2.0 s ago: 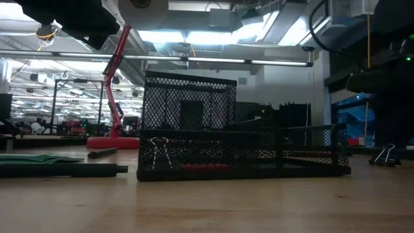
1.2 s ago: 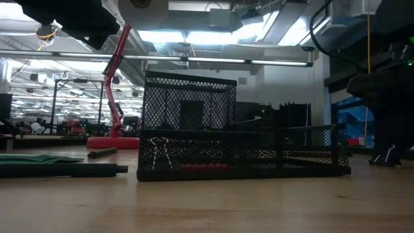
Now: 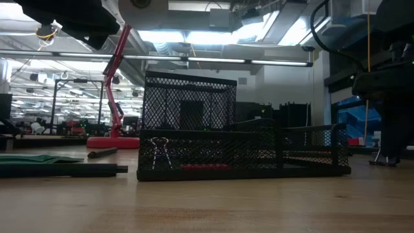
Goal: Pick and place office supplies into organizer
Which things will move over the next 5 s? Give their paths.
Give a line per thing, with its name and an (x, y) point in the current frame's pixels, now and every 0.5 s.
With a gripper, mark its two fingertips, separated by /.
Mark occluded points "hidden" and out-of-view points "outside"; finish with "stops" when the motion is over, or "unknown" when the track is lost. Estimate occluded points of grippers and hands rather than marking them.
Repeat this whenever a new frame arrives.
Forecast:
black binder clip: (384, 157) (366, 122) (293, 47) (246, 54) (225, 109) (221, 120) (221, 129) (218, 148) stops
robot's right gripper: (389, 159)/(390, 159) (360, 124)/(360, 124) (301, 44)/(300, 44) (257, 51)/(257, 52) (236, 108)/(236, 108) (233, 122)/(233, 122) (233, 131)/(233, 130) (234, 132)/(232, 130) (234, 132)/(232, 129) (230, 83)/(224, 82) (275, 34)/(263, 41)

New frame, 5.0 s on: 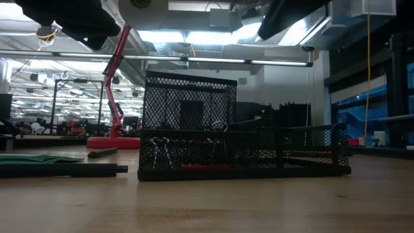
robot's left gripper: (117, 31)/(110, 25) (92, 20)/(80, 11) (99, 20)/(87, 12) (116, 11)/outside (129, 16)/(111, 6) (133, 39)/(117, 32) (118, 50)/(93, 40) (108, 101)/(87, 98) (114, 130)/(101, 133) (109, 160)/(98, 164) (105, 190)/(94, 200)
robot's right gripper: (275, 34)/(263, 41) (319, 38)/(306, 48) (350, 47)/(335, 57) (353, 47)/(338, 56) (353, 48)/(338, 57) (345, 53)/(331, 61) (342, 60)/(329, 66) (343, 60)/(330, 67) (344, 65)/(330, 71) stops

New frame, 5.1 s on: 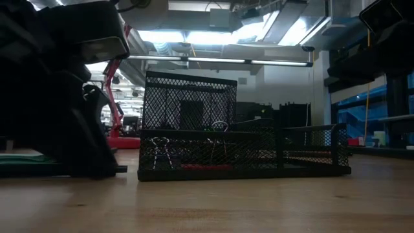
black pen: (59, 170) (59, 170) (44, 166) (89, 82) (150, 6) (204, 26) (213, 61) (189, 91) (191, 100) (193, 116) (193, 116)
robot's left gripper: (104, 193)/(94, 202) (97, 199)/(91, 204) (93, 172)/(85, 175) (149, 56)/(148, 53) outside outside (250, 27)/(252, 25) (225, 60)/(227, 59) (224, 67)/(227, 64) (224, 37)/(228, 33) (200, 29)/(204, 25)

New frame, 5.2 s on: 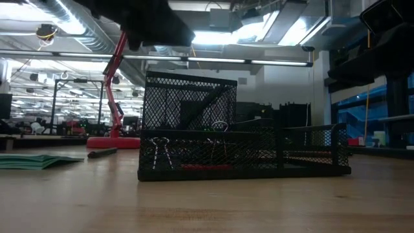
robot's left gripper: (192, 43)/(195, 39) (194, 76)/(198, 68) (189, 102)/(196, 95) (189, 124)/(197, 119) (183, 131)/(192, 128) (188, 129)/(198, 126) (192, 135)/(202, 131) (190, 149)/(200, 149) (182, 153)/(192, 153) (172, 167)/(180, 170) (173, 168)/(175, 170)
robot's right gripper: (343, 70)/(330, 75) (344, 75)/(331, 80) (345, 79)/(332, 82) (345, 80)/(332, 83) (346, 83)/(333, 86) (348, 89)/(334, 91) (348, 89)/(334, 91) (349, 91)/(335, 93) (350, 95)/(336, 97) stops

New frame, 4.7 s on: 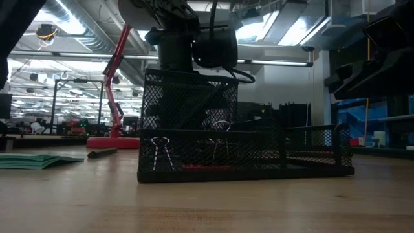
black pen: hidden hidden hidden hidden hidden (208, 44) (220, 19) (219, 20) (208, 54) (205, 74) (205, 84)
robot's left gripper: (172, 167)/(177, 169) (172, 169)/(173, 170) (167, 157)/(167, 158) (158, 148)/(158, 149) (166, 100)/(166, 100) (189, 63)/(189, 63) (235, 9)/(236, 6) (232, 14)/(234, 10) (206, 54)/(208, 51) (210, 82)/(212, 80) (206, 89)/(208, 86)
robot's right gripper: (350, 97)/(336, 98) (350, 96)/(336, 98) (350, 96)/(336, 98) (350, 97)/(337, 98) (350, 97)/(337, 98) (341, 62)/(328, 67) (338, 44)/(325, 51) (339, 46)/(326, 53) stops

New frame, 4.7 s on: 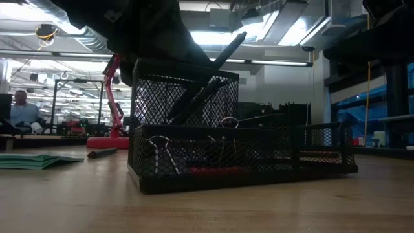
black pen: (206, 76) (203, 89) (199, 104) (196, 107) stops
robot's left gripper: (209, 84)/(211, 81) (206, 89)/(209, 86) (220, 68)/(224, 62) (198, 4)/outside (149, 72)/(152, 69) (134, 90)/(137, 89) (109, 104)/(117, 103) (95, 131)/(108, 132) (89, 148)/(102, 151) (85, 160)/(98, 164) (89, 162)/(101, 165)
robot's right gripper: (339, 47)/(326, 54) (339, 48)/(326, 54) (339, 48)/(326, 54) (339, 51)/(326, 57) (340, 55)/(327, 60) (340, 56)/(327, 61) (340, 57)/(327, 61) (341, 65)/(328, 67) (343, 73)/(329, 75) (344, 77)/(330, 78) (344, 77)/(330, 78)

